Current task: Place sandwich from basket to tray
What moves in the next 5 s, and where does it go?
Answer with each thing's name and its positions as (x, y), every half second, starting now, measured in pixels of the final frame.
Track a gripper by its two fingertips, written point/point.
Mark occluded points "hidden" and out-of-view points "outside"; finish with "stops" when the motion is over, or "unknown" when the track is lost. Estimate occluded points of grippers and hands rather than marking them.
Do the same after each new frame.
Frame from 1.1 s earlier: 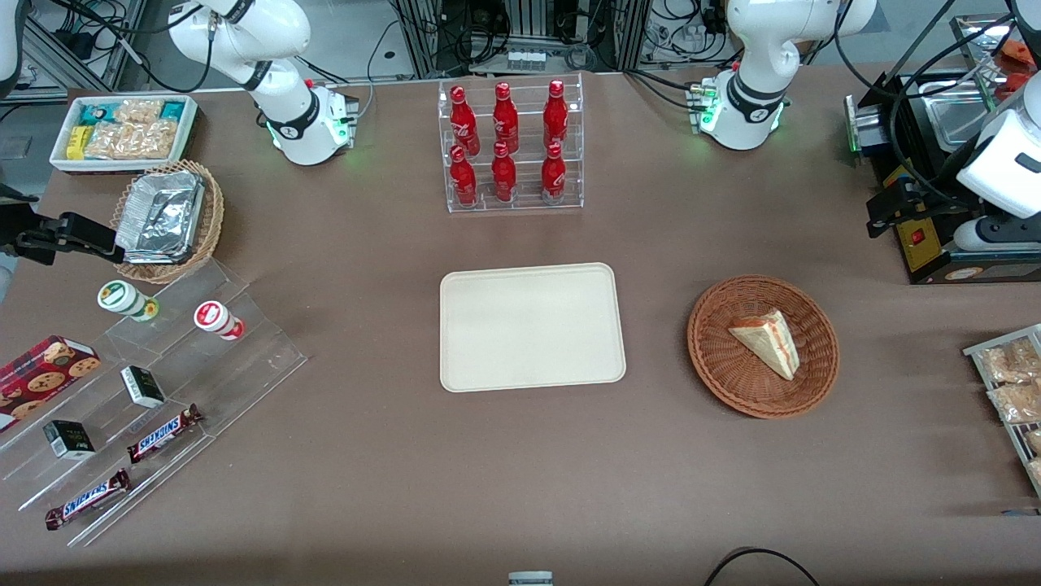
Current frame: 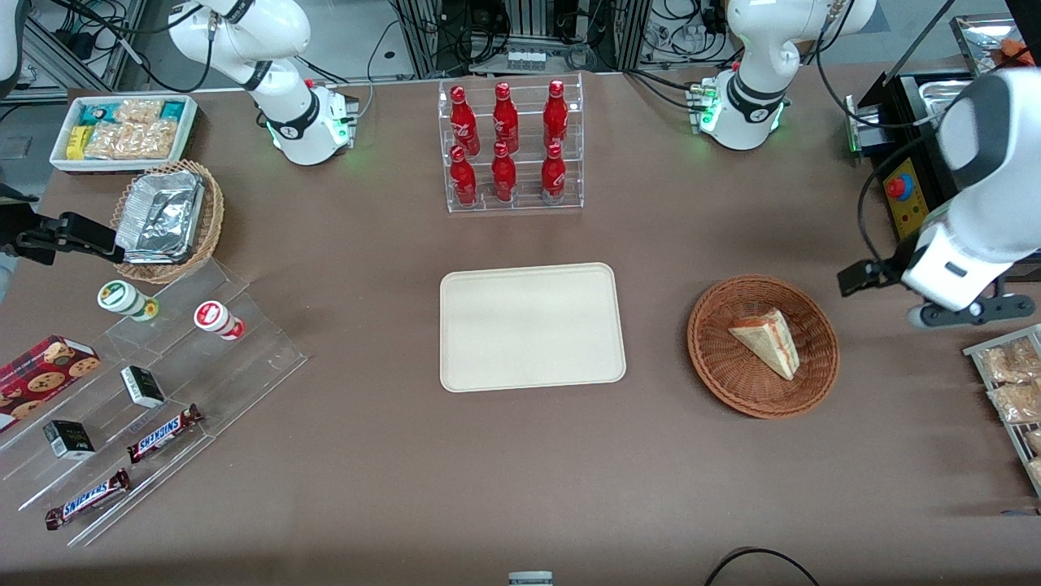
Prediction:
triangular sandwich: (769, 342) (769, 342) (769, 345) (769, 347) (769, 349) (772, 345) (751, 316) (629, 317) (571, 325) (527, 330) (523, 330)
gripper: (845, 291)/(904, 284) (795, 332)/(833, 306) (763, 330)/(796, 305) (752, 339)/(781, 315) (754, 341)/(776, 321) (769, 338)/(778, 330) (748, 297)/(755, 292) (606, 286)/(614, 284) (544, 295)/(551, 293) (523, 311)/(531, 310) (516, 311)/(524, 311)

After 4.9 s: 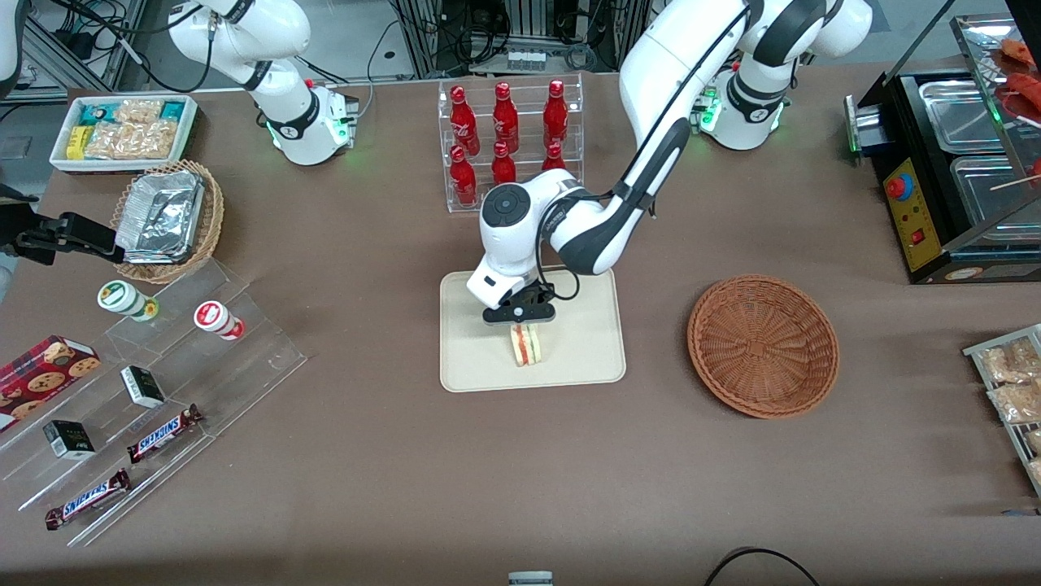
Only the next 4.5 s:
gripper: (518, 314)/(525, 313) (515, 310)/(523, 309) (507, 312)/(531, 311) (521, 314)/(568, 306) (623, 300)/(679, 287) (750, 274)/(811, 264) (842, 243)/(907, 238) (879, 236)/(945, 231) (880, 252)/(948, 247) (907, 244)/(977, 242)

